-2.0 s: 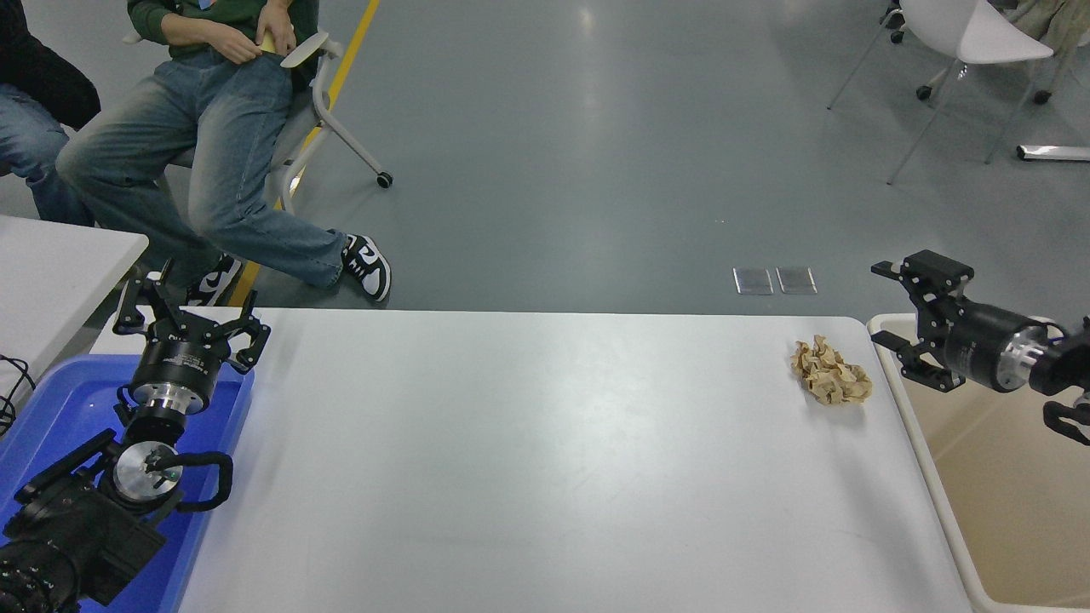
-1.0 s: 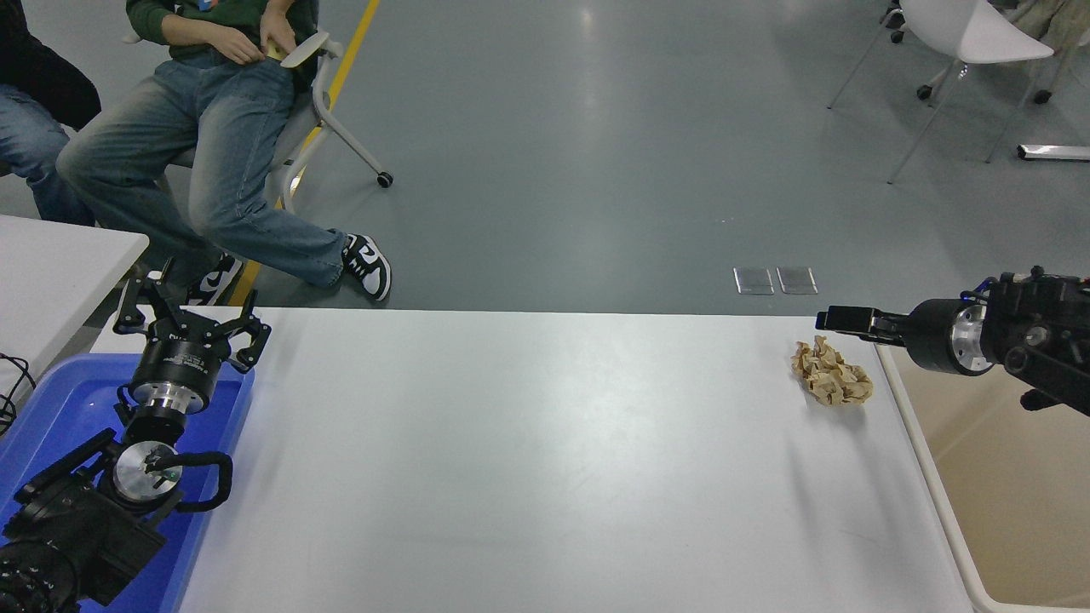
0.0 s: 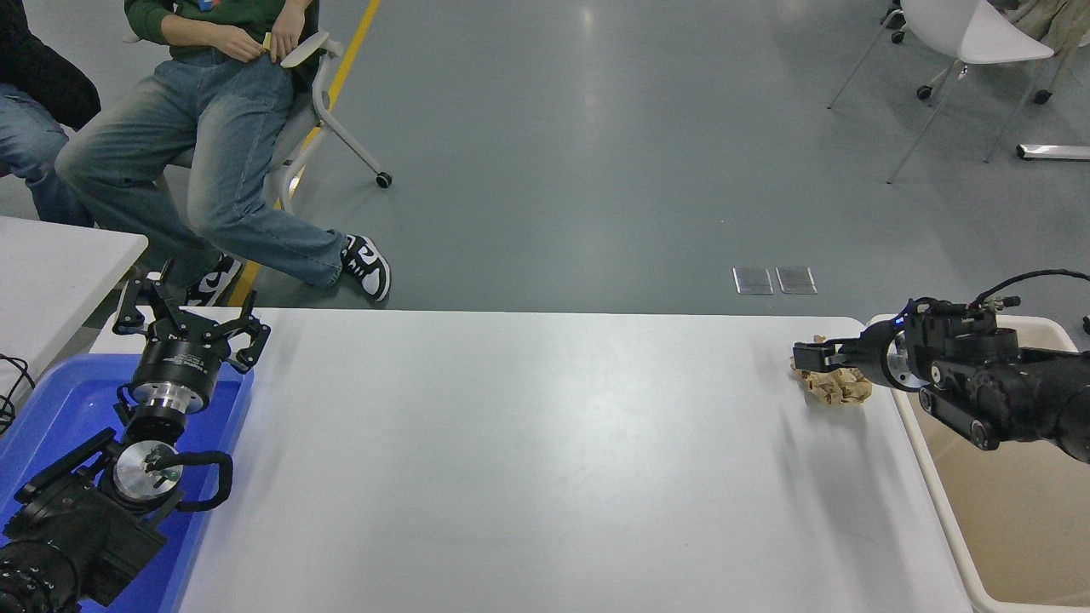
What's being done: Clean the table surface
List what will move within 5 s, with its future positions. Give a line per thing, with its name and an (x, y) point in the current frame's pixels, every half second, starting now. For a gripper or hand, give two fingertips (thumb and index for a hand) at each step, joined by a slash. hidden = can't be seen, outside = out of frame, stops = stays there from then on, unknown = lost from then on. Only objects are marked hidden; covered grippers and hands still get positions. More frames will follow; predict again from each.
crumpled brown paper ball: (831, 373) (831, 373) (831, 373) (831, 373) (828, 371) (828, 370) (829, 368) (828, 364) (817, 349) (842, 317) (914, 274)
human hand on the left: (262, 46)/(261, 56) (257, 43)/(254, 53) (257, 45)/(254, 55) (257, 46)/(255, 58) outside outside outside (211, 17)/(211, 34) (210, 40)/(217, 61) (210, 54)/(221, 71) (196, 25)/(206, 36)
human hand on the right: (272, 43)/(274, 60) (264, 54)/(278, 73) (269, 52)/(278, 69) (251, 56)/(258, 73) (163, 92)/(172, 116) (187, 109)/(196, 129) (192, 107)/(201, 126) (189, 23)/(181, 49) (193, 39)/(190, 61) (199, 27)/(200, 46) outside
robot's right gripper: (792, 350)/(851, 339) (790, 360)/(850, 354) (767, 357)/(825, 350) (775, 362)/(834, 349) (782, 369)/(841, 355) (792, 375)/(841, 364) (816, 378)/(816, 378) (816, 377)/(816, 377) (795, 353)/(795, 353) (830, 308)/(830, 308) (915, 269)/(915, 269)

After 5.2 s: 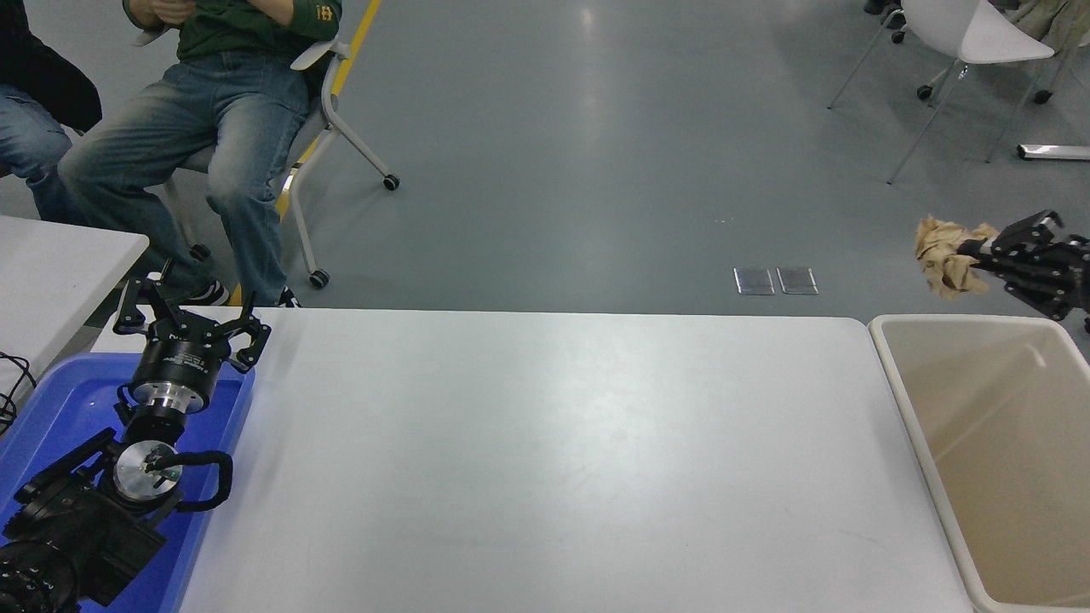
crumpled brown paper ball: (952, 257) (1067, 203) hidden hidden (1059, 438) (1040, 460) (1030, 451) hidden hidden hidden hidden
robot's right gripper: (963, 243)/(963, 243) outside outside outside (1069, 424)/(1069, 424) (1033, 448)/(1033, 448) (1004, 412)/(1053, 466) (998, 371)/(1032, 428) (910, 261)/(908, 320) (838, 220)/(800, 279) (845, 249)/(792, 298)

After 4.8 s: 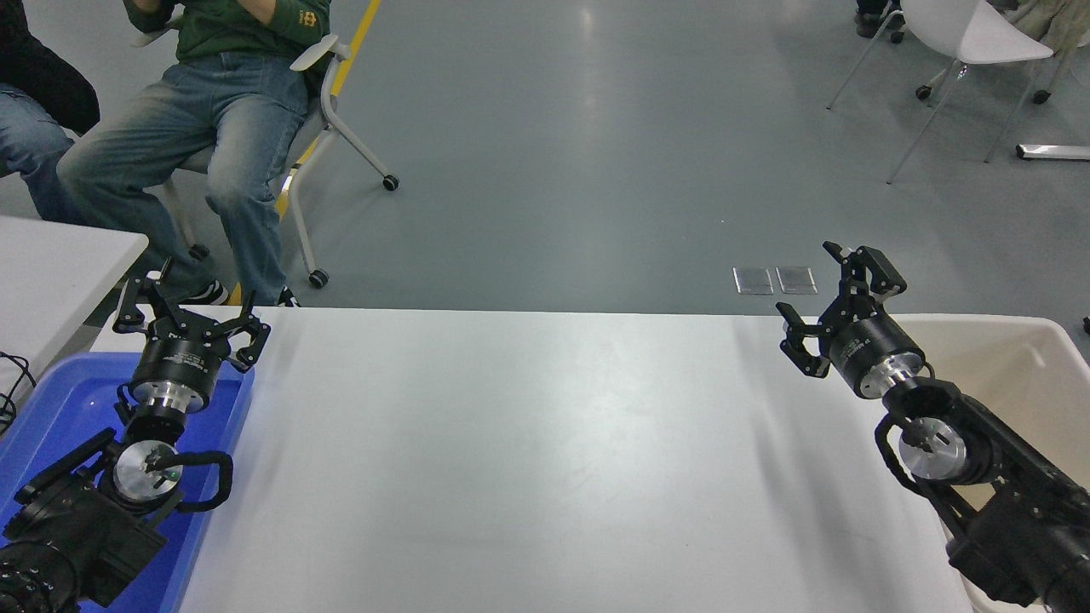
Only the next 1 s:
robot's right gripper: (838, 243)/(789, 296) (847, 251)/(794, 298) (842, 272)/(796, 320)

